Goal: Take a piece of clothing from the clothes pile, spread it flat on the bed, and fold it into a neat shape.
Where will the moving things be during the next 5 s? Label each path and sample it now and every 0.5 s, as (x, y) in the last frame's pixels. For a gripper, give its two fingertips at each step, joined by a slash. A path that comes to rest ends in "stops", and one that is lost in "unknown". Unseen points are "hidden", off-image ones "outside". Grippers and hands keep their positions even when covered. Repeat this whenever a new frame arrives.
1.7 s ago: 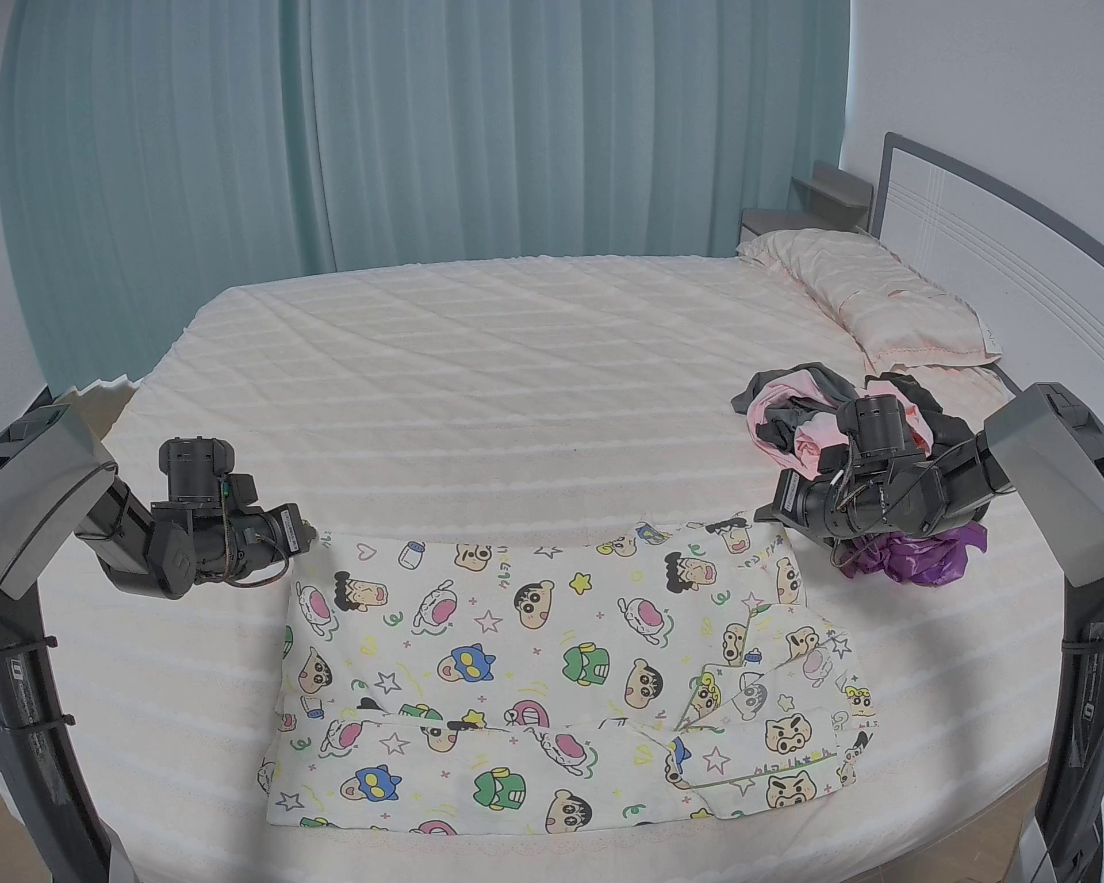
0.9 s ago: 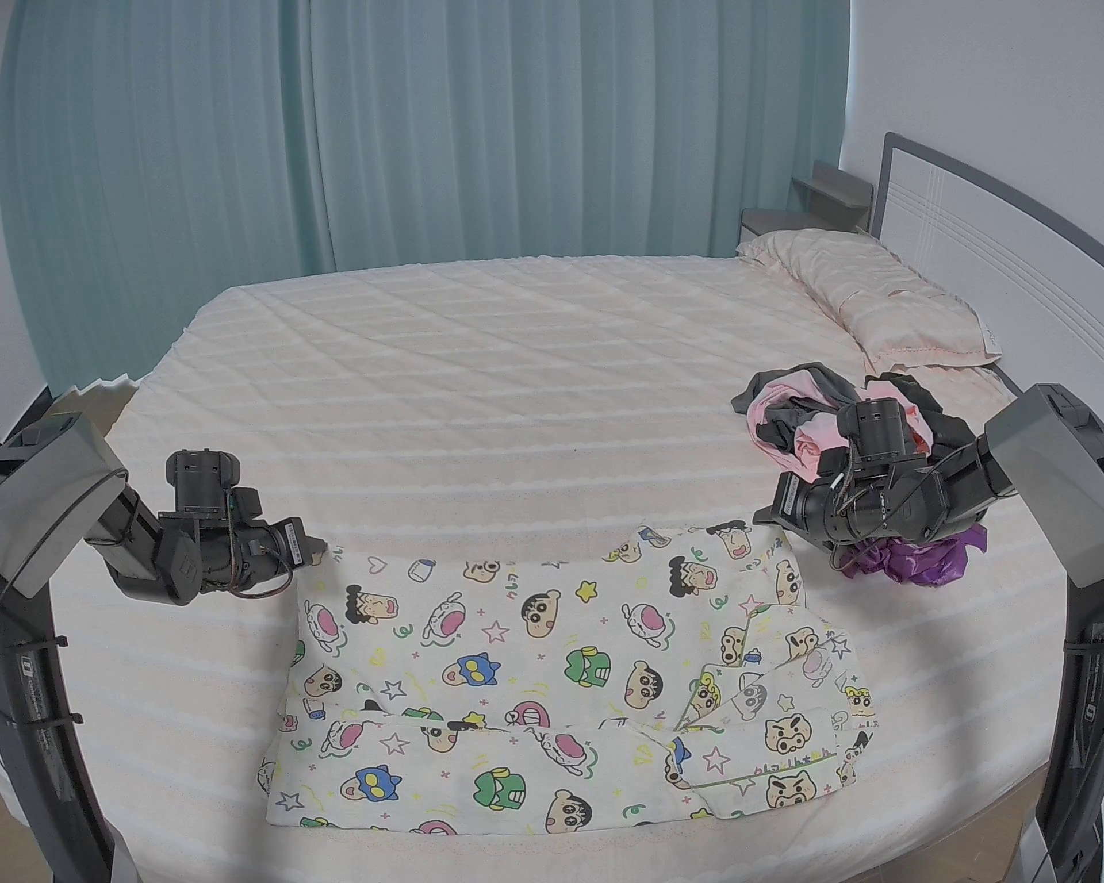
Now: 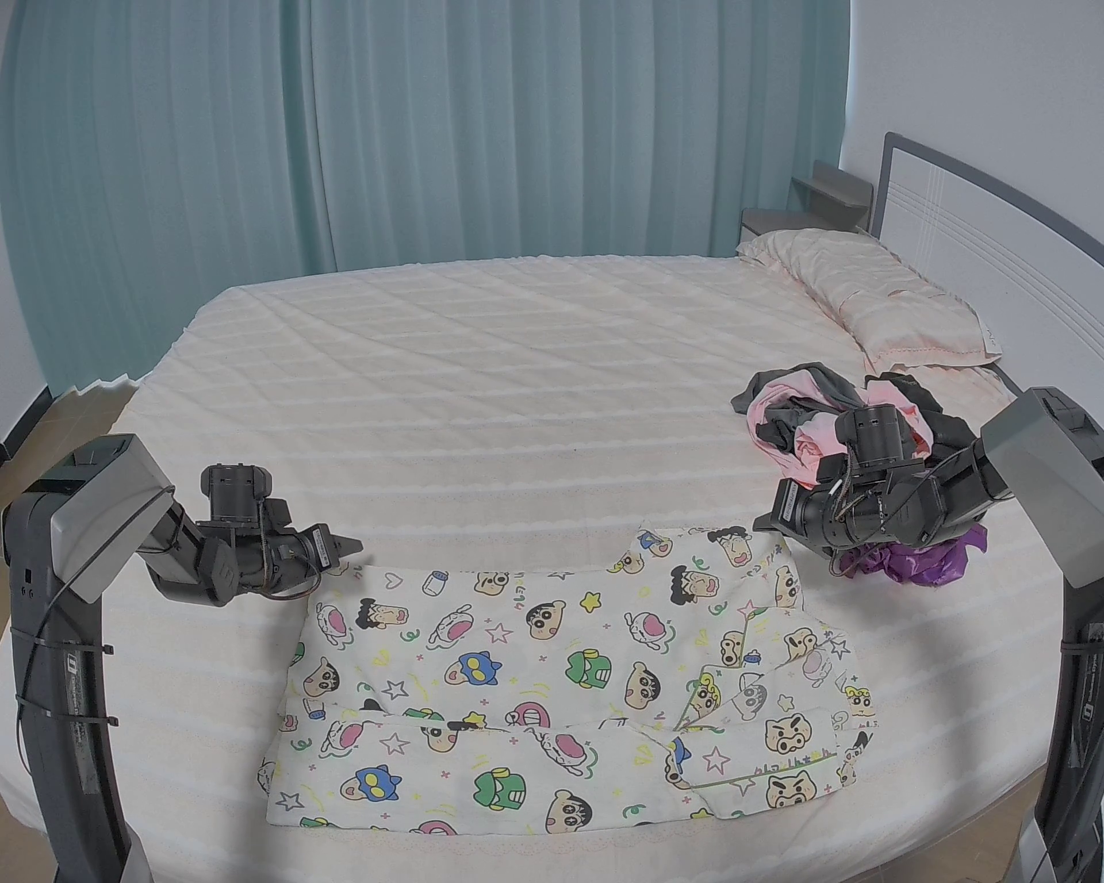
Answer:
white cartoon-print shirt: (566, 695) (566, 694) (564, 684) (563, 678) (562, 679) (562, 690) (563, 708) (566, 721) (566, 727) stops
robot's left gripper: (327, 562)/(360, 547) (334, 552)/(337, 550) (320, 529)/(323, 528) (302, 528)/(305, 527) (299, 535)/(302, 533) (295, 557)/(299, 556) (298, 593)/(301, 591) (298, 617)/(301, 616) (291, 641)/(294, 641) (290, 659)/(293, 658) (292, 663)/(295, 663)
robot's right gripper: (757, 525)/(760, 527) (758, 522)/(761, 524) (767, 498)/(770, 500) (772, 496)/(774, 498) (773, 499)/(776, 501) (774, 526)/(777, 528) (780, 573)/(783, 575) (784, 611)/(787, 612) (791, 641)/(794, 641) (793, 666)/(797, 666) (797, 680)/(800, 680)

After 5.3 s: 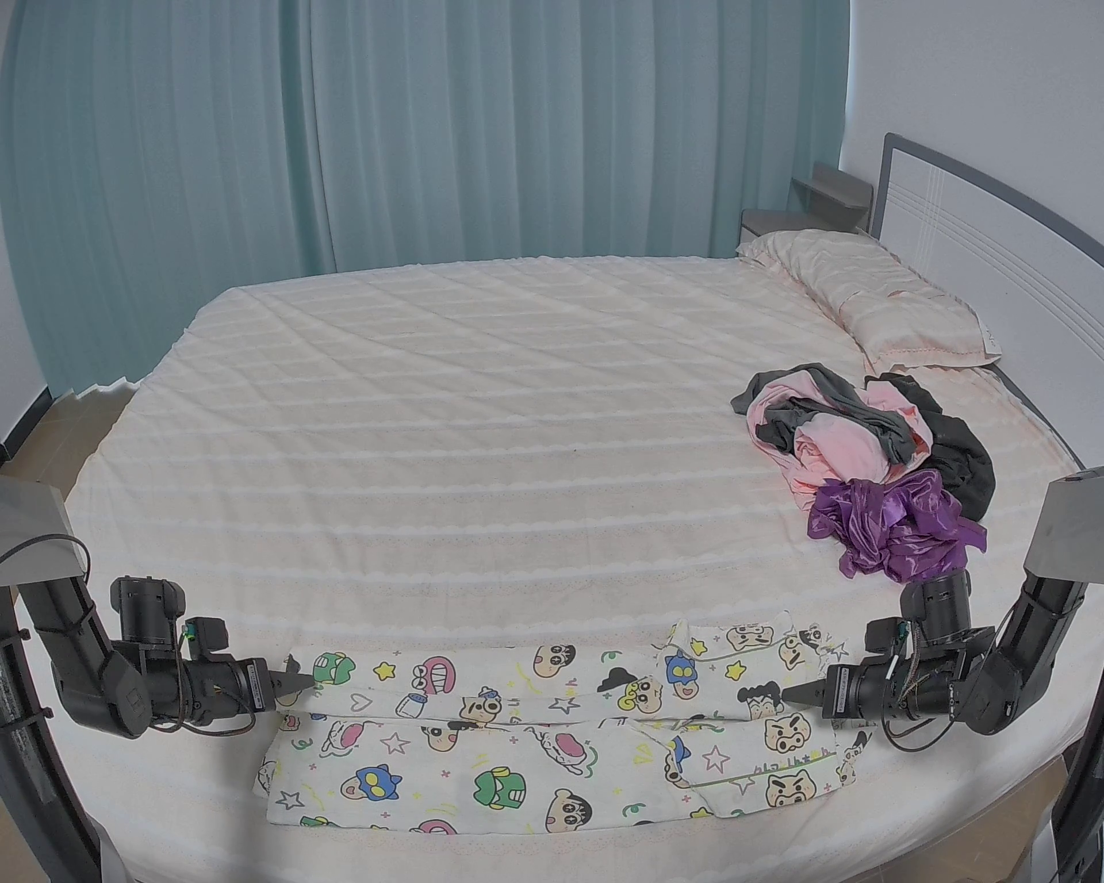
robot's left gripper: (283, 684)/(309, 680) (248, 685)/(291, 661) (245, 664)/(285, 614) (267, 677)/(309, 628) (267, 689)/(311, 643) (277, 686)/(303, 659) (280, 683)/(282, 681) (274, 703)/(277, 701) (275, 710)/(278, 708) (269, 681)/(272, 679) (266, 597)/(267, 594)
robot's right gripper: (787, 693)/(814, 694) (800, 661)/(853, 679) (785, 658)/(838, 687) (782, 677)/(835, 705) (782, 680)/(835, 707) (781, 683)/(834, 710) (781, 687)/(834, 713) (771, 671)/(822, 704) (754, 669)/(806, 700) (786, 673)/(789, 675) (786, 617)/(789, 619)

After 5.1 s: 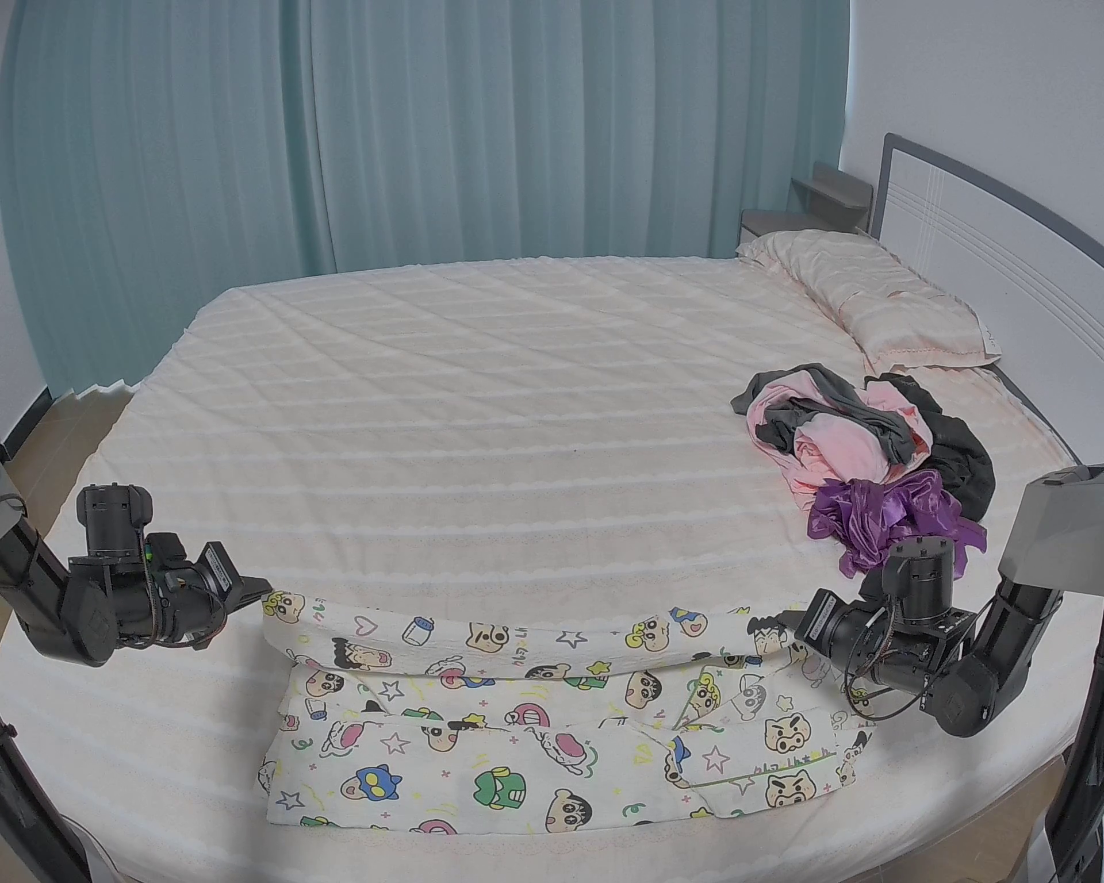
robot's left gripper: (266, 590)/(268, 587) (272, 644)/(275, 641) (264, 699)/(284, 679) (217, 674)/(250, 621) (238, 641)/(269, 580) (243, 649)/(275, 589) (248, 657)/(281, 598) (258, 661)/(293, 603) (264, 669)/(304, 613) (263, 655)/(312, 602) (281, 665)/(333, 626)
robot's right gripper: (784, 615)/(787, 618) (784, 660)/(788, 662) (777, 682)/(804, 695) (789, 638)/(843, 671) (765, 618)/(822, 645) (784, 644)/(787, 645) (790, 643)/(819, 654) (713, 604)/(780, 626) (629, 667)/(702, 682) (640, 664)/(713, 680) (643, 662)/(716, 680)

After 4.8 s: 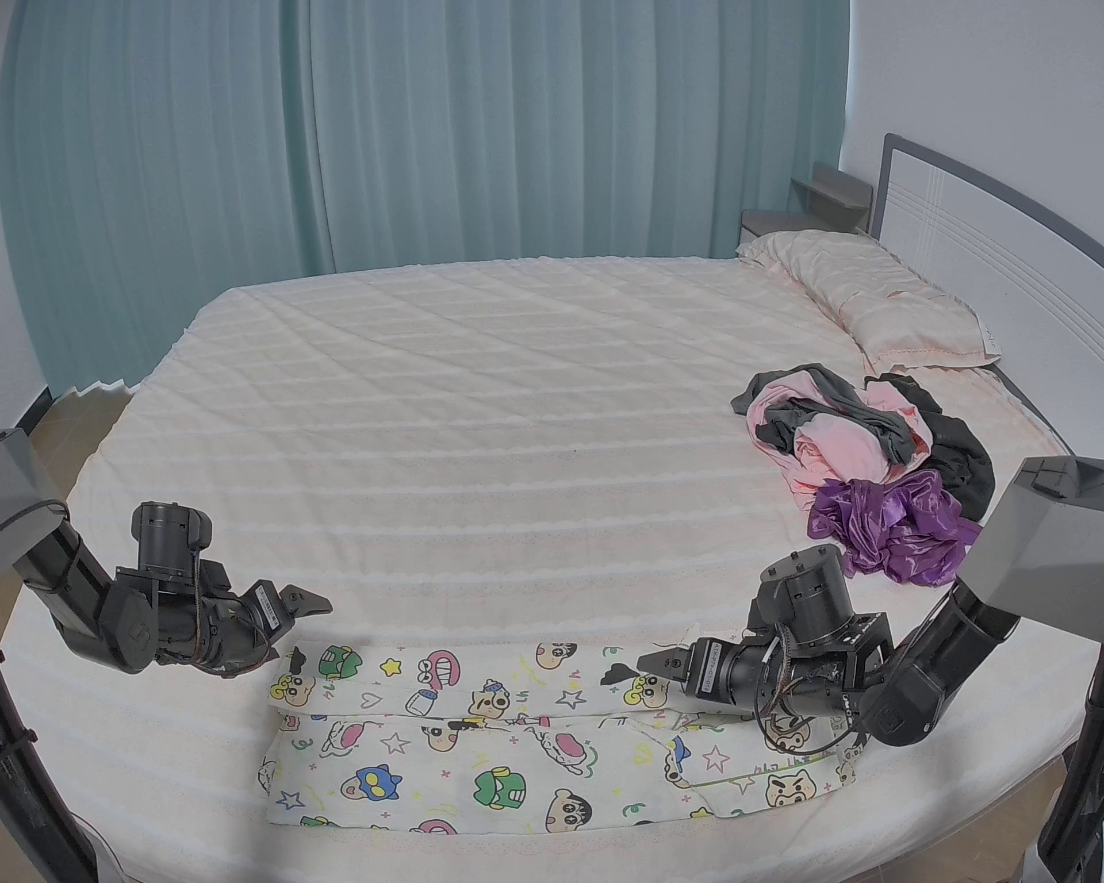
robot's left gripper: (275, 652)/(327, 608) (288, 655)/(340, 611) (336, 635)/(395, 587) (399, 672)/(466, 629) (400, 718)/(473, 682) (375, 751)/(447, 714) (359, 712)/(427, 663) (353, 693)/(414, 642) (336, 734)/(400, 688) (313, 729)/(376, 683) (263, 706)/(318, 677)
robot's right gripper: (643, 661)/(716, 679) (644, 665)/(717, 683) (646, 662)/(717, 680) (658, 661)/(728, 680) (664, 659)/(733, 680) stops

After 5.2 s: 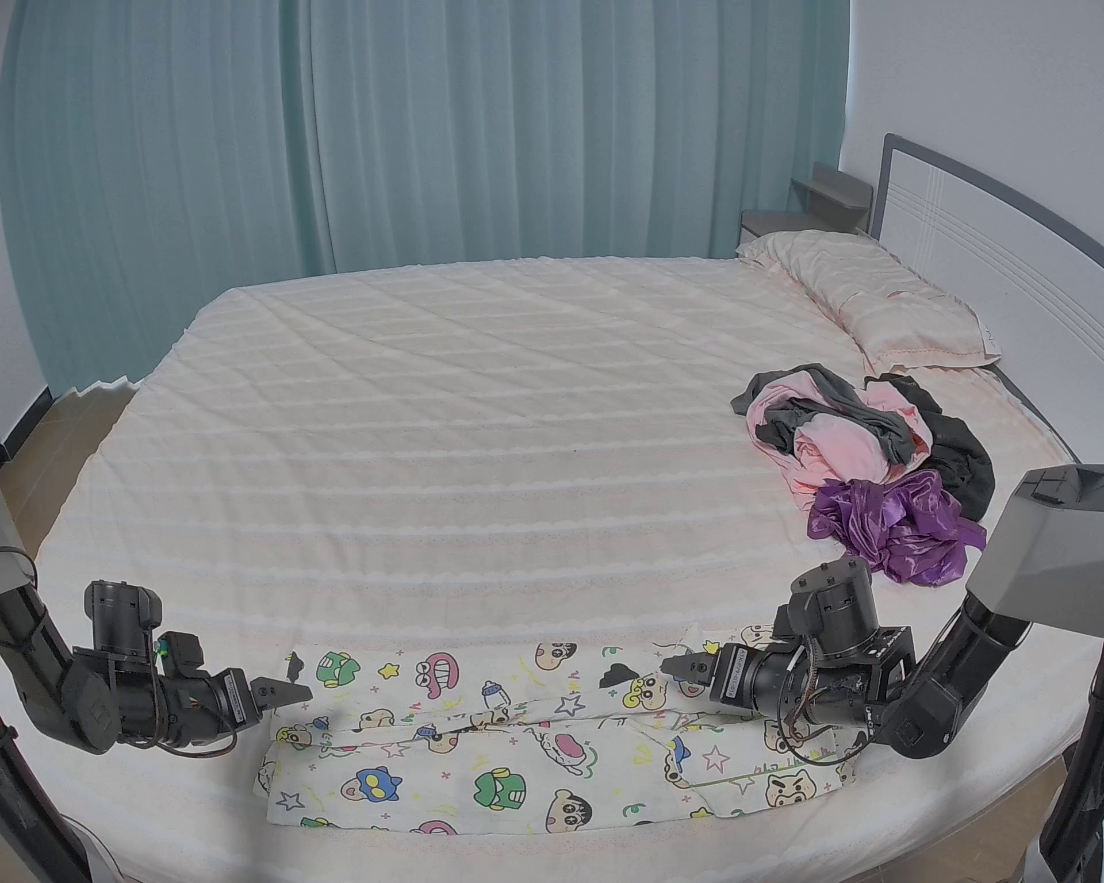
robot's left gripper: (256, 717)/(309, 693) (272, 727)/(315, 705) (287, 715)/(290, 714) (282, 654)/(285, 652) (279, 578)/(281, 576) (280, 629)/(282, 627) (273, 690)/(275, 688) (275, 701)/(277, 700) stops
robot's right gripper: (668, 663)/(736, 683) (669, 661)/(737, 681) (669, 661)/(737, 681) (673, 658)/(741, 679) (678, 655)/(745, 677) (682, 653)/(749, 676) (701, 634)/(766, 660) (761, 647)/(825, 674) (766, 677)/(825, 697) (798, 675)/(801, 676) (791, 686)/(820, 696)

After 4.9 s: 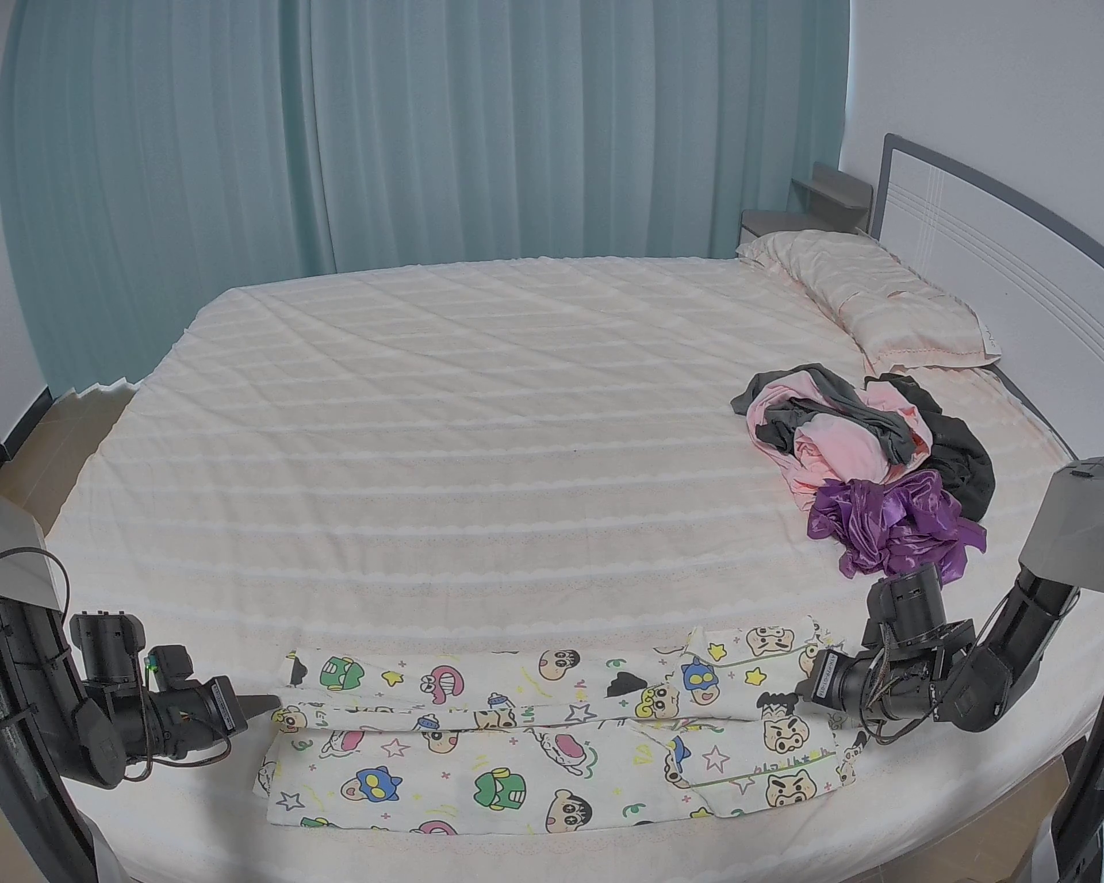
white cartoon-print shirt: (568, 733) (568, 733) (568, 733) (568, 733) (562, 732) (532, 726) (486, 719) (413, 705) (431, 705) (471, 709) (518, 716)
robot's left gripper: (274, 702)/(276, 700) (238, 711)/(278, 684) (257, 692)/(313, 674) (278, 724)/(342, 719) (310, 733)/(327, 732) (279, 705)/(284, 705) (208, 660)/(212, 658) (140, 608)/(143, 605) (183, 606)/(187, 604) (359, 614)/(367, 613) (555, 637)/(565, 636)
robot's right gripper: (802, 686)/(811, 689) (795, 660)/(858, 687) (817, 671)/(874, 704) stops

